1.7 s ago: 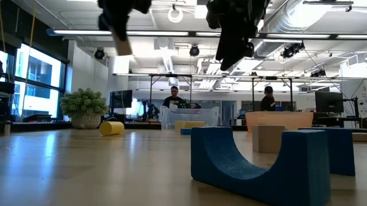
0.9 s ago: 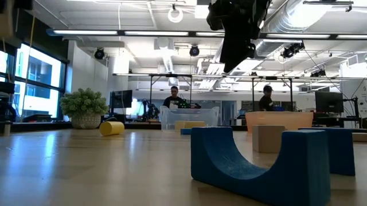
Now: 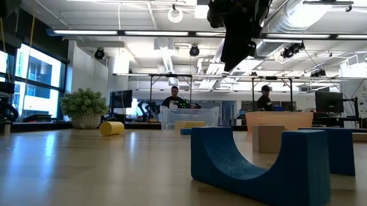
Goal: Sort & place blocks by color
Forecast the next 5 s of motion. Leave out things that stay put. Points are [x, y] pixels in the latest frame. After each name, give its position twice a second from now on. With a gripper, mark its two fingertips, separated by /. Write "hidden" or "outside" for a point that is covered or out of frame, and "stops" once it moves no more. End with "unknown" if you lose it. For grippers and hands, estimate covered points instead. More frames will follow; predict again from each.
robot's left gripper: outside outside outside outside outside outside outside outside [64, 56]/[62, 44] [100, 62]/[100, 54] [105, 64]/[106, 57]
robot's right gripper: [223, 63]/[226, 71] [224, 61]/[227, 71] [233, 53]/[237, 66] [259, 44]/[259, 60] [268, 42]/[268, 58] [267, 42]/[269, 58] [270, 41]/[271, 58] [297, 23]/[298, 47] [278, 10]/[285, 39] [298, 61]/[308, 86] [299, 99]/[312, 117]

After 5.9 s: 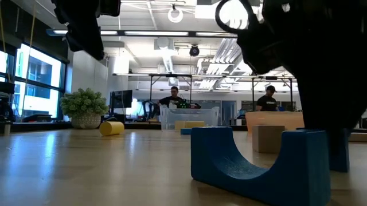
thick blue block: [323, 149] [304, 136] [231, 82] [227, 74] [238, 83] [246, 88] hidden hidden hidden hidden hidden
robot's left gripper: [107, 65]/[108, 59] [112, 68]/[112, 63] [121, 72]/[121, 69] [123, 75]/[124, 72] [123, 76]/[126, 74] [123, 78]/[126, 76] [126, 77]/[130, 75] stops
robot's right gripper: [319, 154]/[328, 160] [296, 148]/[304, 152] [224, 91]/[232, 93] [226, 81]/[230, 80] [236, 87]/[237, 85] [259, 99]/[261, 96] [266, 110]/[269, 108] [269, 117]/[273, 117] [272, 121]/[279, 121] [264, 110]/[272, 111] [254, 85]/[262, 88]

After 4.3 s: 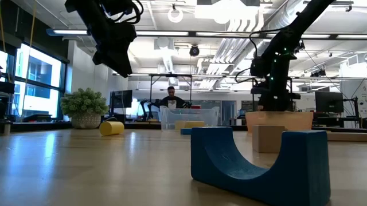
long natural wooden plank: [346, 137] [346, 137] [346, 137] [346, 137] [346, 137] [346, 137] [346, 137] [346, 137] [346, 137] [346, 137] [287, 107]
robot's left gripper: [127, 77]/[130, 75] [126, 77]/[130, 75] [131, 69]/[135, 67] [131, 69]/[135, 67] [132, 69]/[135, 66] [132, 69]/[135, 66] [132, 69]/[135, 66] [132, 69]/[135, 66] [132, 69]/[135, 66] [132, 69]/[135, 67] [133, 67]/[136, 64]
robot's right gripper: [268, 119]/[277, 119] [260, 94]/[268, 96] [248, 76]/[256, 80] [278, 75]/[283, 81] [315, 75]/[312, 79] [346, 106]/[338, 108] [359, 127]/[349, 128] [360, 136]/[354, 135] [353, 142]/[349, 140] [356, 145]/[355, 144] [285, 110]/[287, 111]

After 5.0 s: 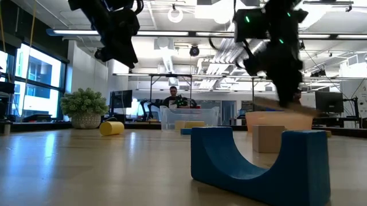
long natural wooden plank: [287, 107] [220, 41] hidden hidden hidden hidden hidden hidden hidden [108, 17] hidden
robot's left gripper: [133, 67]/[136, 64] [142, 58]/[142, 54] [156, 34]/[153, 28] [159, 3]/outside outside outside outside outside outside [138, 3]/[135, 1] [69, 6]/[65, 2]
robot's right gripper: [285, 110]/[287, 111] [216, 40]/[220, 47] outside/[196, 7] outside outside outside outside outside outside outside outside

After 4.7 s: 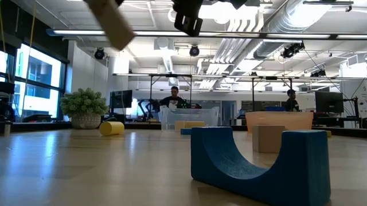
robot's left gripper: [114, 10]/[110, 7] [38, 1]/outside outside outside outside outside outside [74, 14]/[71, 3] [100, 20]/[100, 16] [116, 24]/[120, 22] [122, 39]/[127, 37]
robot's right gripper: outside outside/[175, 5] outside/[178, 11] outside/[178, 11] outside/[177, 11] outside/[178, 12] outside/[175, 18] [167, 32]/[168, 49] [173, 62]/[177, 68] [183, 78]/[184, 81] [191, 107]/[190, 107]

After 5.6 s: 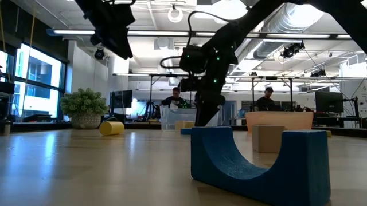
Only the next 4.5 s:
flat blue block: [194, 131] [195, 129] [195, 126] [215, 117] [235, 107] [254, 96] [271, 106] hidden hidden hidden
robot's right gripper: [198, 130]/[196, 129] [200, 136]/[199, 135] [199, 128]/[199, 128] [215, 113]/[215, 114] [243, 108]/[243, 108] [258, 98]/[260, 98] [272, 108]/[275, 108] [278, 116]/[282, 116] [275, 119]/[282, 119] [270, 113]/[278, 114]

